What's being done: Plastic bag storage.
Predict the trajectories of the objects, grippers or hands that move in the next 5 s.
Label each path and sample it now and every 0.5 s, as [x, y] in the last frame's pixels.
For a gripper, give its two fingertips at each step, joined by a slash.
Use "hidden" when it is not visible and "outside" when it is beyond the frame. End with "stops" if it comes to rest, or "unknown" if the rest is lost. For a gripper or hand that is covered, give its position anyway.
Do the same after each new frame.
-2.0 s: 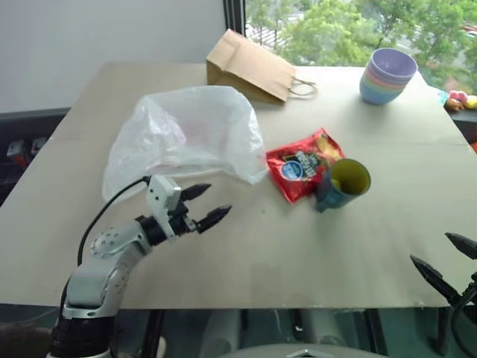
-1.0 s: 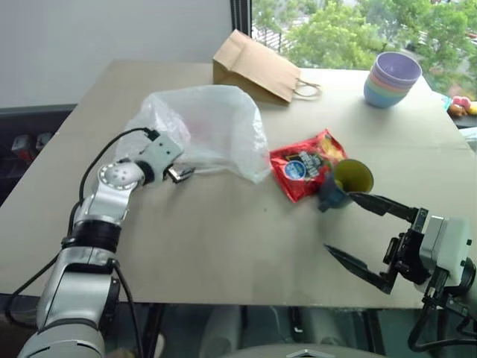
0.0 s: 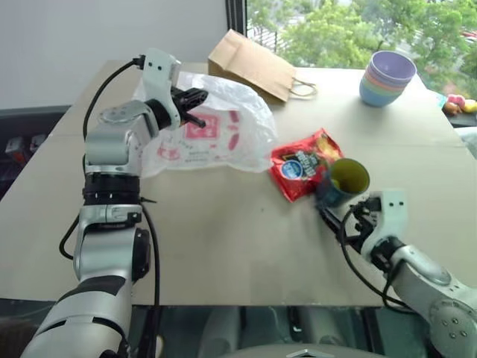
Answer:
translucent white plastic bag: [206, 125] [211, 128] [212, 131] [214, 132] [215, 133] [209, 151] [213, 167] [216, 166] [213, 164] [209, 166] [203, 160]
blue mug with yellow interior: [343, 184] [332, 179] [319, 171] [244, 155] [239, 145] [229, 141] [201, 170] [183, 185] [179, 185] [175, 186] [179, 183]
red chip packet: [306, 165] [306, 165] [306, 165] [306, 165] [306, 165] [304, 162] [308, 162] [306, 163] [303, 163] [286, 165] [292, 159]
left gripper: [206, 91]/[208, 94] [212, 90]/[214, 93] [219, 82]/[221, 86] [234, 76]/[236, 81] [230, 99]/[232, 102] [237, 100]/[239, 103] [221, 121]/[223, 124] [218, 108]/[219, 111] [215, 104]/[217, 107] [212, 110]/[213, 113] [206, 98]/[208, 101]
right gripper: [316, 205]/[350, 194] [301, 192]/[332, 181] [293, 181]/[321, 168] [223, 171]/[245, 157] [220, 154]/[240, 142] [212, 141]/[230, 131] [212, 151]/[234, 134] [288, 135]/[315, 113] [327, 161]/[337, 156] [321, 162]/[324, 160] [329, 150]/[332, 147]

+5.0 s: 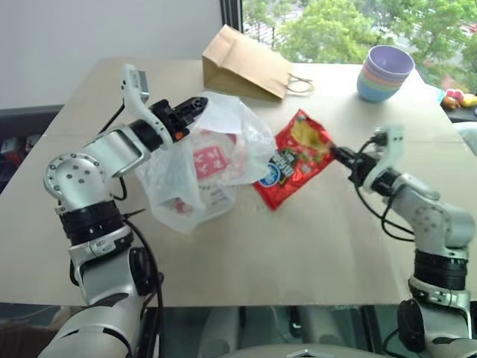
translucent white plastic bag: [203, 160] [210, 153] [208, 152] [208, 140] [211, 134] [201, 143] [194, 138] [203, 142] [211, 145] [217, 152] [225, 154]
blue mug with yellow interior: [179, 183] [184, 178] [190, 172] [193, 167] [193, 168] [192, 177] [194, 177] [201, 180] [207, 183] [211, 184] [218, 182]
red chip packet: [292, 159] [329, 85] [277, 67] [252, 114] [227, 123] [223, 128] [222, 128] [230, 134] [237, 140] [239, 147] [238, 145]
left gripper: [206, 98]/[208, 101] [212, 89]/[213, 92] [216, 80]/[217, 83] [219, 56]/[220, 59] [225, 50]/[227, 55] [236, 75]/[238, 79] [259, 81]/[260, 84] [236, 107]/[241, 112] [213, 133]/[222, 140] [203, 144]/[213, 151] [193, 135]/[203, 139]
right gripper: [329, 150]/[332, 147] [364, 78]/[368, 75] [337, 43]/[342, 39] [285, 106]/[288, 103] [255, 130]/[260, 125] [264, 148]/[281, 135] [252, 180]/[274, 157] [249, 187]/[271, 159] [246, 194]/[268, 161] [250, 202]/[268, 168] [288, 198]/[303, 163]

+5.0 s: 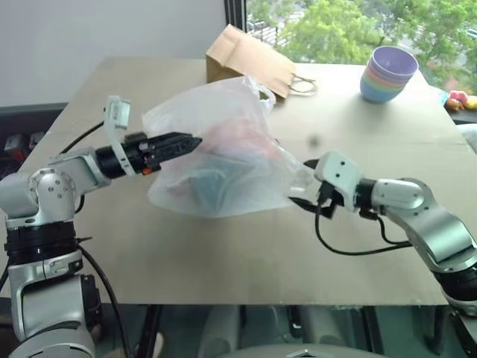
translucent white plastic bag: [225, 154] [227, 151] [238, 128] [285, 149] [282, 151] [299, 151] [281, 156] [259, 151] [246, 150] [242, 151] [238, 151]
blue mug with yellow interior: [218, 182] [218, 182] [235, 158] [279, 153] [275, 155] [284, 153] [265, 147] [241, 139] [230, 136] stops
red chip packet: [238, 145] [238, 142] [244, 131] [291, 131] [289, 134] [305, 141] [295, 146] [289, 154] [285, 160] [288, 165] [291, 169]
left gripper: [193, 135]/[203, 139] [204, 94]/[206, 96] [206, 54]/[209, 58] [206, 54]/[208, 58] [253, 98]/[258, 105] [258, 164]/[272, 181] [249, 174]/[258, 185] [203, 147]/[211, 160] [197, 158]/[204, 169] [239, 183]/[248, 196] [272, 205]/[282, 219]
right gripper: [288, 198]/[303, 163] [301, 180]/[311, 165] [315, 88]/[323, 74] [312, 116]/[314, 103] [326, 134]/[328, 122] [359, 179]/[367, 169] [308, 195]/[322, 176] [301, 183]/[324, 156] [307, 166]/[332, 142] [306, 153]/[323, 136] [306, 142]/[316, 131]

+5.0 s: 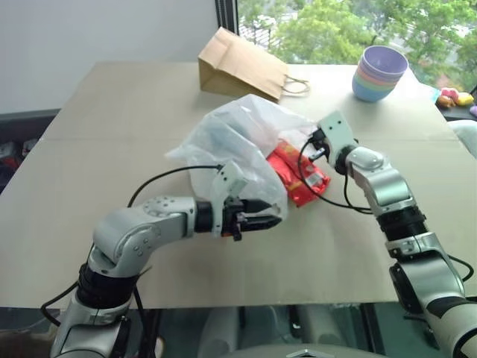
translucent white plastic bag: [238, 151] [242, 150] [241, 150] [240, 145] [240, 116] [249, 72] [277, 71] [284, 114] [283, 122] [285, 119] [283, 118]
blue mug with yellow interior: [231, 137] [233, 136] [232, 136] [232, 135] [236, 128] [268, 108] [290, 106] [291, 133] [290, 139] [294, 139] [294, 139]
red chip packet: [291, 169] [294, 170] [295, 169] [293, 165] [271, 137] [274, 77] [293, 76] [295, 112] [294, 119] stops
left gripper: [272, 205]/[282, 219] [286, 212]/[292, 219] [293, 206]/[296, 210] [285, 182]/[287, 186] [215, 81]/[218, 83] [146, 13]/[150, 14] [175, 0]/[179, 0] [226, 143]/[228, 145] [209, 177]/[220, 185] [173, 175]/[197, 190] [165, 175]/[191, 191]
right gripper: [306, 142]/[316, 131] [313, 135]/[318, 129] [313, 137]/[317, 132] [309, 134]/[314, 129] [316, 69]/[319, 66] [376, 12]/[379, 11] [417, 0]/[423, 0] [376, 138]/[380, 135] [351, 186]/[368, 174] [349, 200]/[381, 177] [361, 204]/[393, 177]

